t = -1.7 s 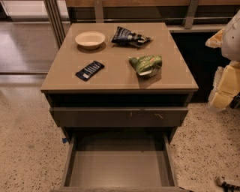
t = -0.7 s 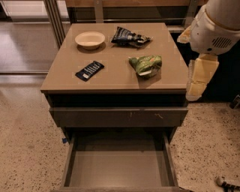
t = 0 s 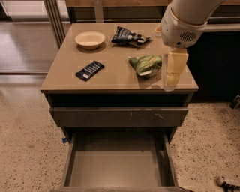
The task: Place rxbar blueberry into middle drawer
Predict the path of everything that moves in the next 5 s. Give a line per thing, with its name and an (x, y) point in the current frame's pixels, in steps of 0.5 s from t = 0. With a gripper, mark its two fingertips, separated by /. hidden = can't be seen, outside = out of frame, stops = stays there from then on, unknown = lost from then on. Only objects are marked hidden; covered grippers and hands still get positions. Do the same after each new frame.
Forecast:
robot gripper with yellow fingers: (169, 89)/(153, 35) (168, 89)/(152, 35) (156, 84)/(140, 33) (143, 80)/(124, 33) (133, 78)/(113, 34) (125, 76)/(104, 36) (117, 76)/(96, 40) (110, 78)/(89, 46) (108, 80)/(86, 49) (107, 81)/(85, 50) (104, 82)/(82, 51)

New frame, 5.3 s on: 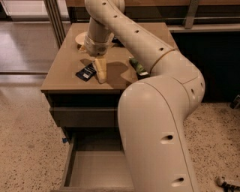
dark blue rxbar blueberry bar: (90, 71) (90, 71) (90, 71) (91, 73) (92, 74) (90, 70) (89, 69) (89, 70) (90, 71) (91, 73) (95, 76)
robot gripper with yellow fingers: (102, 82)/(80, 52) (102, 82)/(82, 61) (101, 81)/(85, 65) (99, 80)/(87, 67) (98, 79)/(89, 69) (95, 73)/(88, 64) (93, 72)/(87, 63) (94, 72)/(87, 63) (95, 73)/(88, 64) (97, 75)/(89, 66) (101, 79)/(92, 69)

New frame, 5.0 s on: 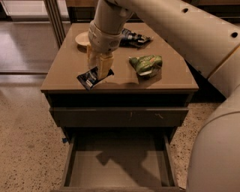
dark blue rxbar blueberry bar: (95, 76) (97, 82) (98, 91) (99, 92) (100, 99) (105, 108) (108, 116) (109, 125) (110, 134) (111, 141) (112, 144)
robot gripper with yellow fingers: (101, 79)/(92, 69) (103, 85)/(95, 75) (104, 95)/(95, 83) (104, 95)/(96, 84) (106, 102)/(99, 91) (111, 111)/(103, 99) (113, 119)/(106, 107) (114, 129)/(107, 116) (115, 138)/(108, 125) (116, 145)/(109, 132) (116, 148)/(109, 136)

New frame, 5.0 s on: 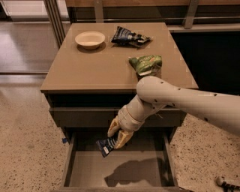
dark blue rxbar blueberry bar: (112, 144) (114, 148) (116, 152) (117, 158) (116, 160) (116, 162) (114, 163) (115, 164) (115, 164) (115, 165) (115, 167)
robot gripper with yellow fingers: (116, 148)/(109, 136) (118, 152)/(111, 140) (120, 157)/(113, 144) (122, 162)/(116, 150) (121, 164)/(115, 152) (120, 166)/(114, 154) (118, 167)/(113, 155) (118, 168)/(114, 156) (117, 169)/(114, 156) (117, 170)/(114, 157) (117, 171)/(114, 159)

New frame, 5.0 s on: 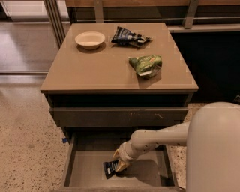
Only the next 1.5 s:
robot gripper with yellow fingers: (117, 171)/(114, 159) (118, 171)/(114, 159) (118, 171)/(115, 159) (118, 172)/(114, 152)

